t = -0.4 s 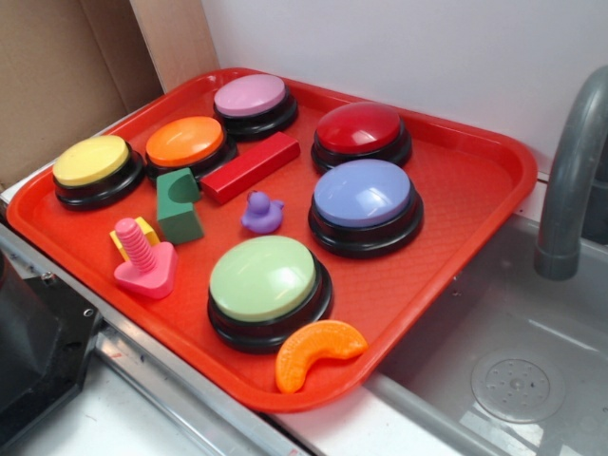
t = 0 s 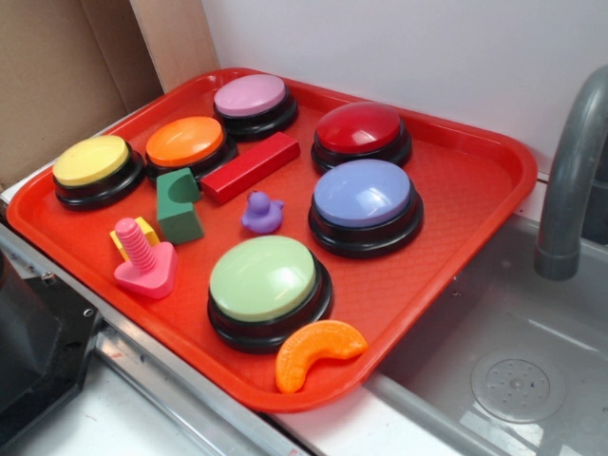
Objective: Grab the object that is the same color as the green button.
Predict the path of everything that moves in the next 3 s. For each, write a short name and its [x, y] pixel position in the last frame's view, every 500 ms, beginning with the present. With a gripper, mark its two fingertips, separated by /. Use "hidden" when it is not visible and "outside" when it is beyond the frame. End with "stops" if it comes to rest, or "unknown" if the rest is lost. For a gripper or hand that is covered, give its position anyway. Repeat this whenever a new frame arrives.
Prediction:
green arch block: [179, 205] [179, 205] [179, 205] [179, 205] [179, 205] [170, 202] [165, 199]
small yellow block: [134, 238] [134, 238] [134, 238] [134, 238] [134, 238] [129, 246] [126, 251]
robot's right gripper: outside [14, 43]/[76, 42] [76, 133]/[149, 126] [114, 177]/[183, 166] [141, 203]/[206, 195] [160, 214]/[198, 208] [169, 160]/[198, 161]

